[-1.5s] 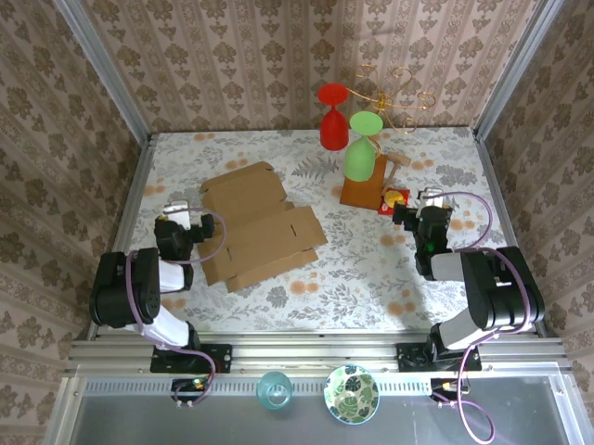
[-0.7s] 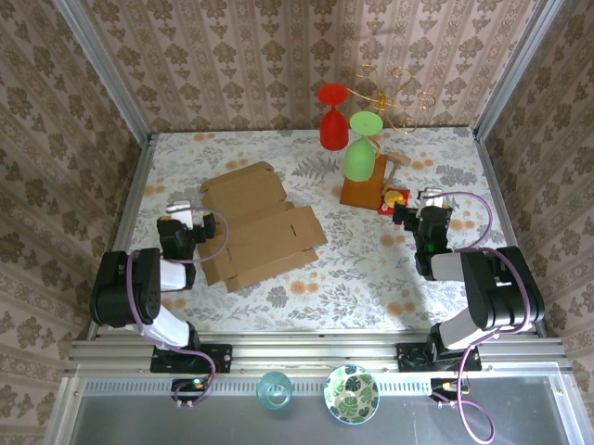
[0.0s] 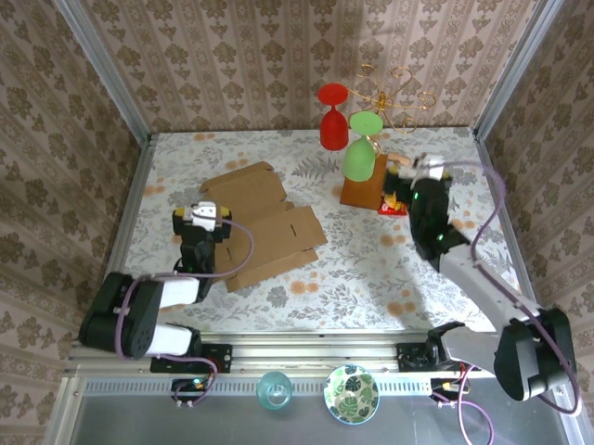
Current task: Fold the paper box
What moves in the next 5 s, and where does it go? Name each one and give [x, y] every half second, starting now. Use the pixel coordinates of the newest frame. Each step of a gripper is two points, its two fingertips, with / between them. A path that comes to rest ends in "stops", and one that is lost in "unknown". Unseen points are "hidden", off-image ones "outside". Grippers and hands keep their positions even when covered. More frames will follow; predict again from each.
brown cardboard box: [259, 228] [266, 227] [274, 226] [281, 224] [279, 220] [277, 216] [277, 211] [282, 205] [286, 198] [295, 216] [294, 228]
robot's left gripper: [185, 208]/[219, 208] [182, 220]/[199, 206] [200, 247]/[209, 238] [228, 248]/[235, 242] [233, 246]/[239, 241] [233, 245]/[239, 240] [218, 234]/[229, 225] [193, 210]/[203, 199] [239, 211]/[245, 204] [197, 220]/[203, 209] [206, 195]/[212, 181]
robot's right gripper: [396, 169]/[433, 173] [364, 211]/[381, 223] [319, 264]/[332, 280] [311, 257]/[321, 273] [323, 242]/[332, 258] [324, 237]/[328, 245] [320, 221]/[320, 222] [314, 203]/[314, 203] [317, 166]/[317, 167] [311, 169]/[311, 170] [313, 178]/[314, 179]

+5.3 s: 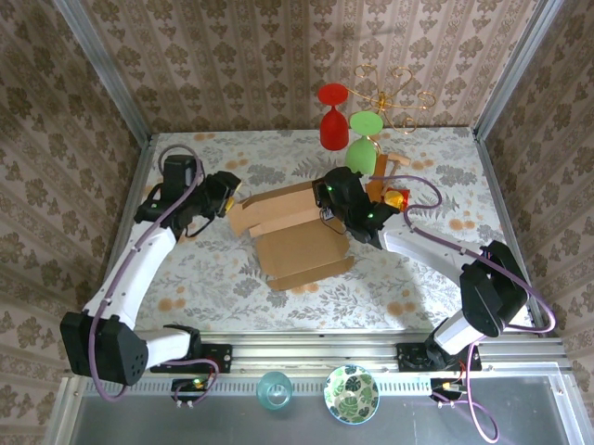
brown cardboard box: [294, 231] [296, 232] [295, 232] [295, 232] [294, 233] [295, 235] [295, 237] [297, 235] [300, 232] [304, 231] [308, 230]
robot's left gripper: [232, 198]/[239, 184] [244, 198]/[251, 184] [253, 203]/[261, 189] [259, 199]/[264, 190] [261, 203]/[262, 202] [259, 200]/[260, 199] [259, 200]/[259, 199] [258, 200]/[258, 199] [206, 198]/[208, 192] [238, 233]/[238, 232] [258, 229]/[259, 223]
robot's right gripper: [316, 184]/[316, 184] [318, 184]/[318, 184] [318, 184]/[318, 184] [317, 184]/[317, 185] [318, 188]/[319, 197] [305, 188]/[305, 199] [301, 182]/[301, 190] [301, 187]/[301, 188] [315, 187]/[315, 187] [330, 185]/[330, 186] [334, 184]/[334, 184]

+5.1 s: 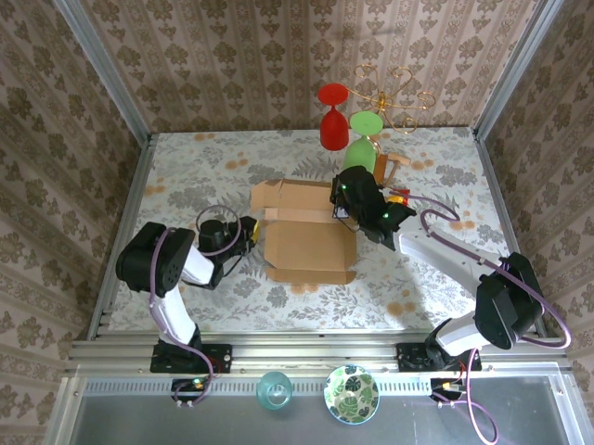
brown cardboard box: [308, 230] [310, 228] [313, 231] [317, 232] [321, 231] [325, 231] [329, 230] [333, 230] [346, 245] [355, 256] [359, 254]
robot's left gripper: [258, 227]/[258, 220] [269, 223]/[269, 216] [280, 231]/[283, 224] [265, 234]/[272, 225] [234, 238]/[239, 231] [235, 220]/[239, 214] [236, 217]/[241, 212] [238, 214]/[244, 209] [239, 212]/[245, 206] [244, 208]/[250, 203] [280, 211]/[285, 211]
robot's right gripper: [335, 184]/[335, 184] [338, 183]/[338, 183] [340, 181]/[339, 182] [341, 184]/[341, 184] [337, 188]/[337, 189] [336, 190]/[336, 191] [334, 203]/[334, 204] [346, 206]/[346, 207] [359, 194]/[359, 195] [375, 208]/[375, 209] [379, 198]/[378, 198]

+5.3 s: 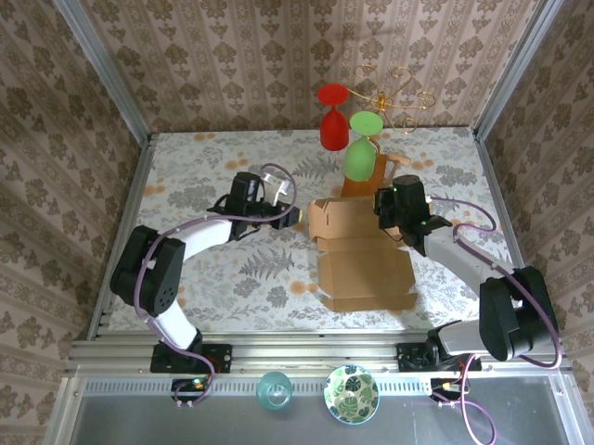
brown cardboard box: [363, 252] [365, 248] [368, 245] [370, 241] [370, 239] [369, 235] [368, 231] [366, 228] stops
robot's left gripper: [297, 211]/[302, 214] [314, 215]/[317, 219] [318, 217]/[322, 221] [322, 219]/[326, 225] [325, 218]/[331, 224] [324, 213]/[333, 220] [328, 210]/[334, 214] [328, 205]/[337, 211] [328, 198]/[335, 203] [328, 194]/[337, 200] [312, 187]/[324, 193]
robot's right gripper: [376, 196]/[376, 197] [375, 192]/[375, 193] [373, 192]/[373, 192] [375, 190]/[375, 191] [376, 191]/[376, 191] [377, 189]/[376, 190] [375, 185]/[374, 185] stops

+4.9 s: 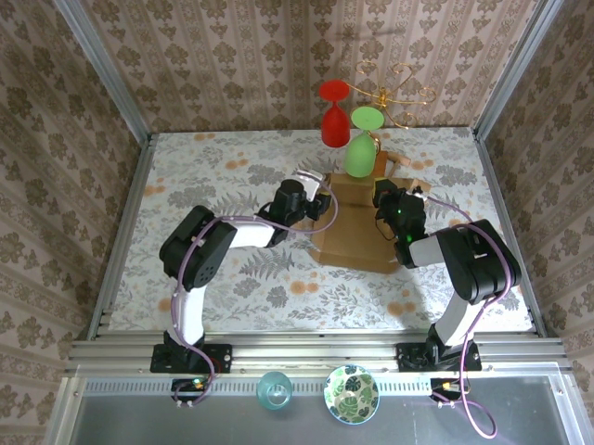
brown cardboard box: [364, 222] [363, 231] [360, 231] [360, 232] [361, 232] [361, 232] [360, 231] [359, 230] [356, 230] [342, 231] [315, 235]
robot's left gripper: [316, 188]/[328, 194] [315, 205]/[326, 214] [275, 198]/[282, 201] [300, 199]/[307, 205] [314, 204]/[320, 211] [317, 200]/[325, 209] [320, 199]/[328, 206] [323, 196]/[325, 197] [320, 194]/[322, 195] [305, 198]/[307, 199] [272, 198]/[274, 198]
robot's right gripper: [375, 180]/[375, 180] [368, 183]/[368, 183] [368, 183]/[367, 183] [366, 183]/[366, 184] [365, 184]/[365, 184] [365, 184]/[365, 185] [366, 185]/[366, 185] [368, 184]/[368, 184] [366, 185]/[366, 189] [373, 185]/[370, 200] [392, 194]/[394, 204]

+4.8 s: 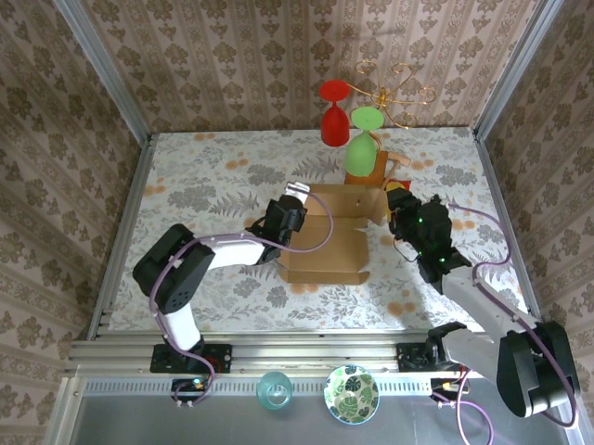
brown cardboard box: [329, 232] [295, 239] [294, 246] [293, 247] [293, 247] [294, 247] [293, 232] stops
robot's left gripper: [289, 198]/[291, 198] [255, 205]/[257, 205] [255, 212]/[256, 212] [255, 213]/[256, 213] [255, 214]/[256, 214] [255, 213]/[257, 213] [253, 200]/[255, 200] [264, 190]/[265, 191] stops
robot's right gripper: [388, 191]/[388, 204] [366, 198]/[370, 206] [336, 224]/[343, 235] [327, 223]/[334, 232] [319, 224]/[325, 231] [350, 209]/[355, 216] [361, 211]/[367, 213] [349, 192]/[355, 192] [349, 196]/[355, 194] [336, 200]/[342, 197] [329, 199]/[337, 195]

